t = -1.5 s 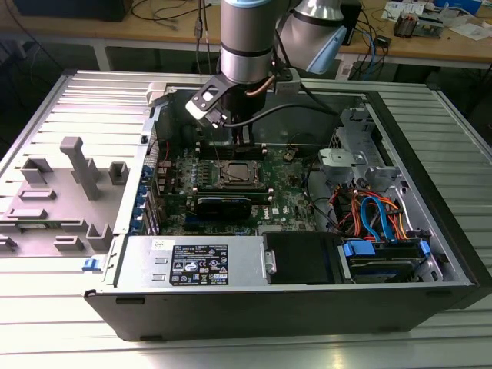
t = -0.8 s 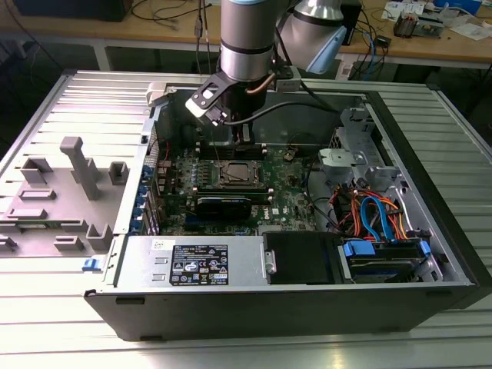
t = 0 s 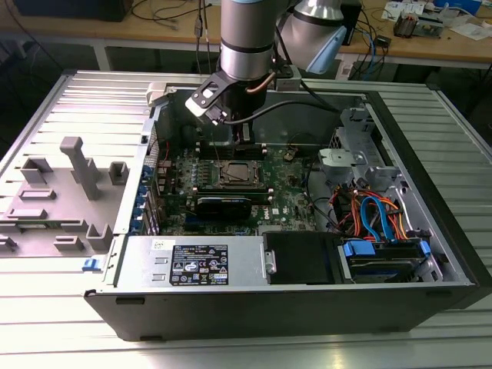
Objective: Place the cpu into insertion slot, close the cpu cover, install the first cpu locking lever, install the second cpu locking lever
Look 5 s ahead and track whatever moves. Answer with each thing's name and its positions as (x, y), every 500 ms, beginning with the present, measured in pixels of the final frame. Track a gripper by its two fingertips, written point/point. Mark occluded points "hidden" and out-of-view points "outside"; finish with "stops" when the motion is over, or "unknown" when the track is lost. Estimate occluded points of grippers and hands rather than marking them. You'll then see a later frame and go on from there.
gripper: (239, 155)/(239, 155) (239, 155)/(239, 154) (239, 154)/(239, 154) (239, 153)/(239, 153) (239, 153)/(239, 153) (239, 152)/(239, 152) (239, 151)/(239, 150) (239, 149)/(239, 149) (239, 147)/(239, 147) stops

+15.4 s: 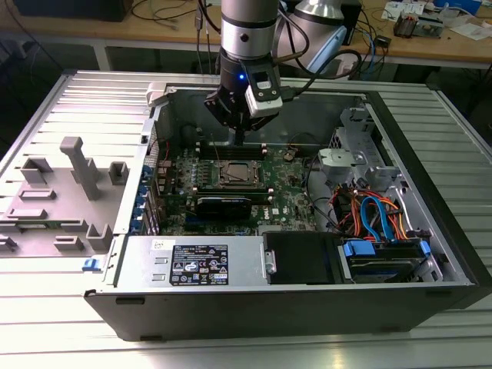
gripper: (239, 143)/(239, 143) (239, 143)/(239, 143) (239, 143)/(239, 143) (238, 143)/(237, 143) (237, 143)/(237, 143) (237, 143)/(237, 143) (237, 143)/(236, 143) (227, 143)/(227, 143) (219, 143)/(219, 143) stops

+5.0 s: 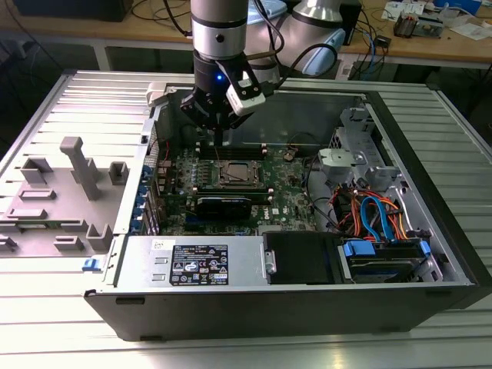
gripper: (218, 143)/(218, 143) (218, 144)/(218, 144) (215, 145)/(215, 145) (207, 146)/(207, 146) (206, 146)/(206, 146) (206, 145)/(205, 145) stops

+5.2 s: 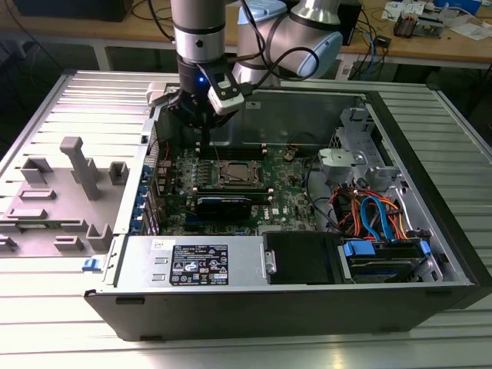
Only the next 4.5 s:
metal CPU locking lever: (216, 148) (217, 148) (219, 148) (224, 150) (228, 151) (232, 152) stops
gripper: (206, 141)/(205, 141) (208, 141)/(208, 141) (213, 141)/(213, 141) (217, 141)/(217, 141) (219, 143)/(219, 143) stops

